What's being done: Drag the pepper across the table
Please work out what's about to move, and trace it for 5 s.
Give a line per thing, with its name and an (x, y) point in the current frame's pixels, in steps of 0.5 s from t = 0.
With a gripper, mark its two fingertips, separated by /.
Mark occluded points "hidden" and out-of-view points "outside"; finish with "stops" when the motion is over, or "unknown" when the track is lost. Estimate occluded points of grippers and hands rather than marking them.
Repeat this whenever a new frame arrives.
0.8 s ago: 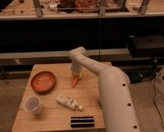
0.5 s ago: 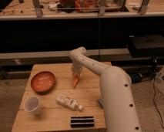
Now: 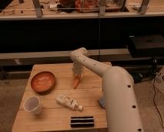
orange pepper: (77, 81) (77, 82) (78, 83) (78, 84) (79, 85) (79, 86) (79, 86) (80, 87) (81, 88) (81, 88) (82, 89)
robot's right gripper: (76, 79)/(75, 78) (76, 79)/(75, 79) (77, 80)/(76, 80) (78, 81)/(77, 81) (78, 82)/(77, 81) (78, 82)/(77, 82) (79, 83)/(78, 82) (79, 83)/(78, 83) (79, 84)/(78, 84) (80, 85)/(79, 85) (81, 85)/(80, 85)

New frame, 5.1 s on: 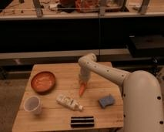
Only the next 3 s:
orange pepper: (83, 89) (85, 89) (86, 89) (88, 90) (89, 89) (90, 89) (91, 90)
robot's right gripper: (82, 85)/(81, 85) (83, 86)/(82, 85) (85, 86)/(84, 85) (87, 86)/(86, 86) (88, 86)/(88, 86) (89, 86)/(89, 86) (91, 86)/(90, 86)

